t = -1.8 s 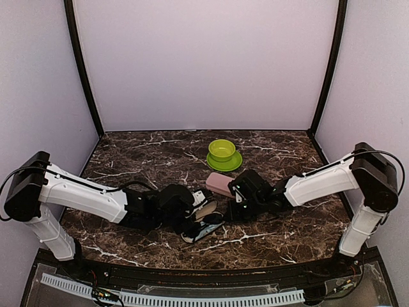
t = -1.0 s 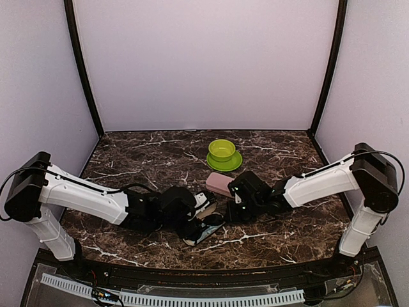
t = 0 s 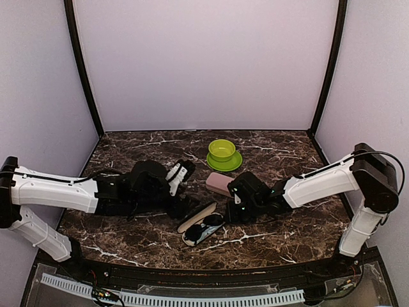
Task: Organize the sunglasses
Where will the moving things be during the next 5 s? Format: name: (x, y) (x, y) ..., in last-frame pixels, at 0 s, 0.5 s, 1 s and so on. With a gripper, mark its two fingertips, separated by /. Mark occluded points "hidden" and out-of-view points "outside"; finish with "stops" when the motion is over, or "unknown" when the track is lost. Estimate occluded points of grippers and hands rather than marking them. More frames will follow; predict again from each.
robot's left gripper: (185, 190)/(198, 201) (186, 198)/(192, 202) (193, 208)/(198, 211) (200, 212)/(205, 216) (203, 223)/(207, 227) (201, 221)/(206, 227) (194, 218)/(208, 231) (190, 217)/(205, 232) (192, 224)/(207, 241) (194, 227)/(205, 241) (191, 225)/(201, 238)

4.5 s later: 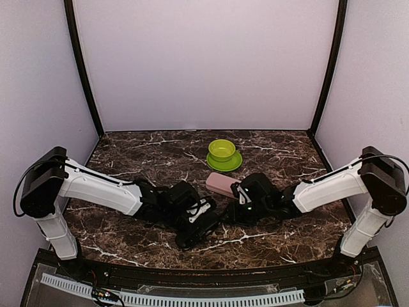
robot's right gripper: (219, 219)/(226, 220) (221, 217)/(230, 219) (217, 229)/(227, 229) (213, 231)/(223, 231) (214, 229)/(222, 229) (214, 228)/(223, 228) (220, 231)/(231, 230) (222, 229)/(233, 228) (216, 230)/(225, 229) (212, 231)/(220, 230) (211, 231)/(218, 230)

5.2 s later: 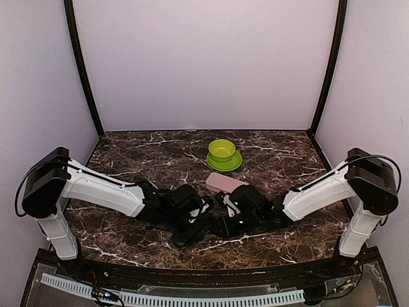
black glasses case: (194, 230) (196, 230) (194, 230) (176, 209) (174, 205) stops
robot's left gripper: (191, 227)/(202, 239) (192, 228)/(203, 240) (189, 225)/(202, 236) (168, 206)/(184, 212) (168, 203)/(189, 209) (163, 206)/(185, 211) (149, 181)/(174, 187) (124, 151)/(149, 154) (110, 142)/(136, 146) stops
robot's right gripper: (213, 231)/(219, 229) (217, 229)/(222, 228) (216, 227)/(220, 226) (218, 225)/(223, 224) (219, 224)/(224, 223) (219, 223)/(227, 222) (227, 194)/(250, 191) (257, 153)/(284, 150) (273, 150)/(301, 146) (274, 144)/(302, 141) (274, 145)/(302, 142)

